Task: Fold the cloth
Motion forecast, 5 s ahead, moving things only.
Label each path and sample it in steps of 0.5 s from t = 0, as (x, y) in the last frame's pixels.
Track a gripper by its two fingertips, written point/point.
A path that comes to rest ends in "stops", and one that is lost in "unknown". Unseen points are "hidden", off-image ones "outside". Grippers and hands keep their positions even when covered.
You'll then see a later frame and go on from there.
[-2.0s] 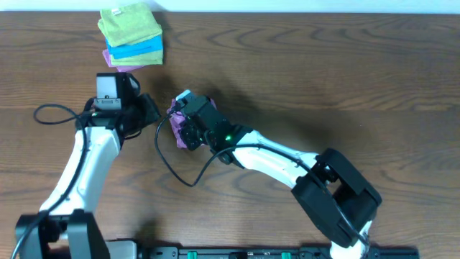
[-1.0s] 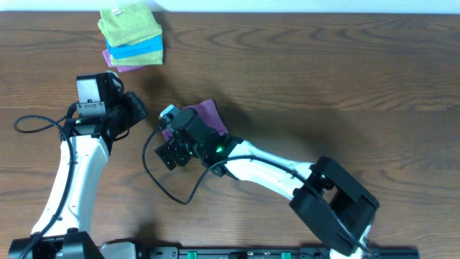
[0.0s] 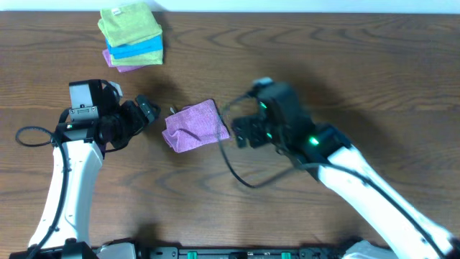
purple cloth: (196, 126) (196, 126) (196, 126) (196, 126) (197, 126) (200, 124) (203, 120) (200, 76) (176, 22) (155, 3) (144, 2)
robot's left gripper: (137, 128)/(160, 109) (156, 147)/(173, 126) (163, 158)/(177, 137) (166, 153)/(181, 132) (173, 152)/(187, 129) (182, 142)/(193, 122) (192, 126)/(193, 125) (195, 72)/(196, 72) (151, 3)/(151, 3) outside outside
robot's right gripper: (235, 127)/(270, 117) (284, 167)/(318, 162) (290, 171)/(324, 167) stops

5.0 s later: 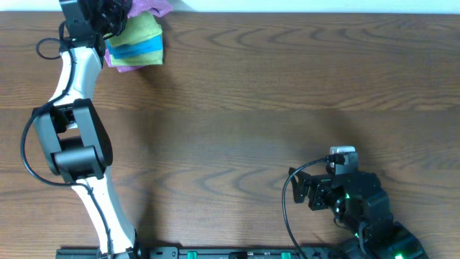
purple cloth: (144, 2) (141, 10) (137, 16) (134, 18) (136, 21) stops
robot's left gripper: outside (130, 13)/(130, 12) (125, 23)/(125, 23) (119, 28)/(122, 22) (113, 34)/(122, 18) (107, 42)/(119, 22) (107, 35)/(115, 21) (101, 32)/(110, 15) (81, 39)/(94, 14) (73, 56)/(96, 31) (80, 84)/(108, 61)

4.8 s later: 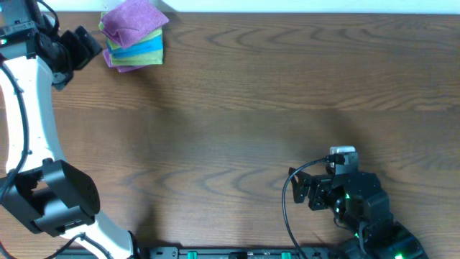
robot's left gripper: (74, 73)/(100, 50) (83, 90)/(110, 67) (103, 90)/(135, 74) (108, 108)/(141, 94) (110, 149)/(143, 137) (115, 173)/(149, 164) (116, 177)/(151, 173) (115, 184)/(149, 180) (119, 180)/(154, 182) stops
robot's right gripper: (290, 170)/(325, 167) (290, 170)/(325, 167) (290, 170)/(325, 167) (291, 170)/(325, 167) (291, 170)/(325, 167) (291, 170)/(325, 167) (291, 170)/(325, 167) (291, 170)/(325, 167) (291, 170)/(325, 167) (291, 170)/(325, 167) (306, 167)/(343, 168)

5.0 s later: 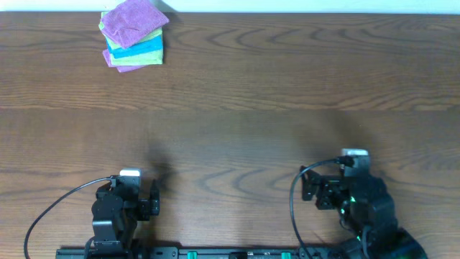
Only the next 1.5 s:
robot's right gripper: (304, 168)/(340, 168) (321, 175)/(359, 177) stops

